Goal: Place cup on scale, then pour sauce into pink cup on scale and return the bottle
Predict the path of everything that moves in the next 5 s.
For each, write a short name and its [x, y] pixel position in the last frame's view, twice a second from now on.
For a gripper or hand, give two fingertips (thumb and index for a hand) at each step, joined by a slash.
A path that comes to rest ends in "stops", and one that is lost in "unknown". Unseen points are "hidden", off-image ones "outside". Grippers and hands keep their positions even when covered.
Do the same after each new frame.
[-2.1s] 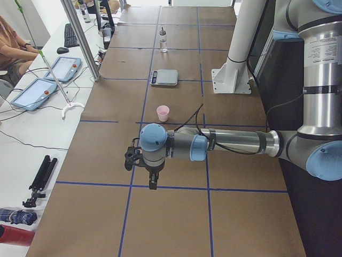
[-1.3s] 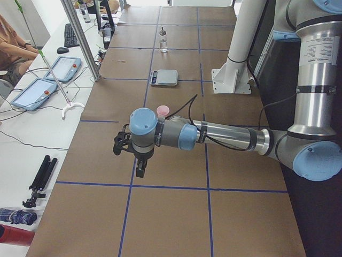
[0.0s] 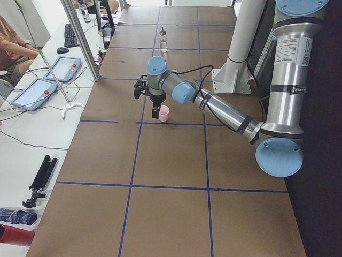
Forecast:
pink cup: [163, 113] [163, 113] [163, 113] [163, 113] [163, 113] [163, 113] [163, 113] [163, 114] [165, 104] [167, 94] [167, 84]
human hand on the right: [36, 50]/[40, 52] [36, 50]/[40, 52] [36, 50]/[40, 52] [36, 50]/[40, 51] [36, 50]/[40, 50] [34, 50]/[37, 52] [31, 50]/[35, 52] [30, 49]/[33, 52] [23, 49]/[27, 52] [17, 49]/[21, 52] [12, 49]/[16, 52]
robot's left gripper: [157, 118]/[160, 103] [163, 116]/[163, 103] [163, 118]/[161, 106] [164, 120]/[162, 108] [165, 122]/[164, 110] [166, 123]/[164, 112] [166, 121]/[165, 116] [165, 119]/[165, 116] [167, 113]/[167, 113] [170, 97]/[170, 96] [168, 77]/[168, 77]

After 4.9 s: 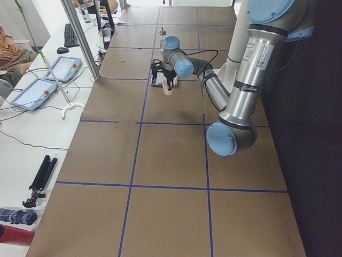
pink cup: [168, 87] [165, 75] [164, 67] [165, 69] stops
human hand on the right: [12, 49]/[16, 52] outside outside outside outside outside outside outside outside [37, 48]/[35, 50] [38, 48]/[36, 51]
robot's left gripper: [169, 81]/[169, 81] [167, 70]/[167, 69] [167, 70]/[167, 69] [169, 71]/[169, 71] [168, 72]/[168, 72] [168, 73]/[168, 71] [168, 71]/[165, 61] [164, 71]/[162, 61] [161, 74]/[160, 63] [158, 74]/[158, 64] [155, 77]/[156, 66]
robot's right gripper: [165, 5]/[165, 2] [165, 5]/[165, 2] [165, 5]/[165, 2] [165, 5]/[165, 2] [165, 5]/[165, 2] [165, 5]/[165, 2] [163, 5]/[164, 1] [163, 2]/outside [172, 7]/[173, 3] [179, 20]/[180, 15] [182, 24]/[182, 19]

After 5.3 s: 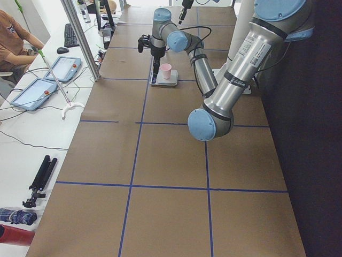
robot's right gripper: [181, 25]/[181, 20] [178, 28]/[178, 23] [175, 32]/[174, 26] [174, 37]/[173, 31] [172, 37]/[171, 31] [172, 38]/[171, 31] [173, 40]/[172, 33] [173, 43]/[172, 36] stops

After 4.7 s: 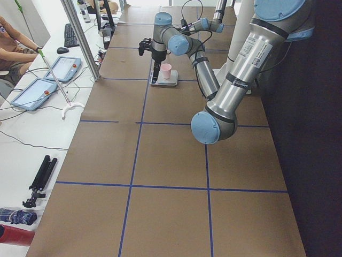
robot's right gripper: [172, 43]/[171, 37] [170, 42]/[170, 36] [169, 44]/[168, 37] [168, 44]/[167, 37] [166, 44]/[166, 37] [165, 44]/[165, 37] [163, 45]/[163, 38] [163, 45]/[162, 38] [162, 45]/[162, 38] stops

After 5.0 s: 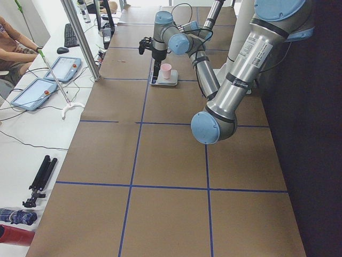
clear glass sauce bottle: hidden hidden [151, 30] [150, 28] [150, 26] [152, 29] [155, 36] [157, 40] [160, 44] [161, 46] [161, 46]
robot's left gripper: [156, 79]/[158, 69] [156, 79]/[158, 68] [156, 78]/[159, 68] [152, 82]/[157, 72] [133, 105]/[142, 95] [114, 136]/[126, 124] [114, 164]/[127, 150] [118, 179]/[130, 163] [118, 183]/[130, 167] stops
robot's right gripper: [161, 45]/[160, 40] [154, 39]/[154, 35] [150, 35]/[149, 29] [149, 30]/[147, 24] [148, 30]/[146, 22] [150, 37]/[149, 28] [156, 43]/[155, 35] [159, 47]/[158, 38] [159, 51]/[159, 42] stops

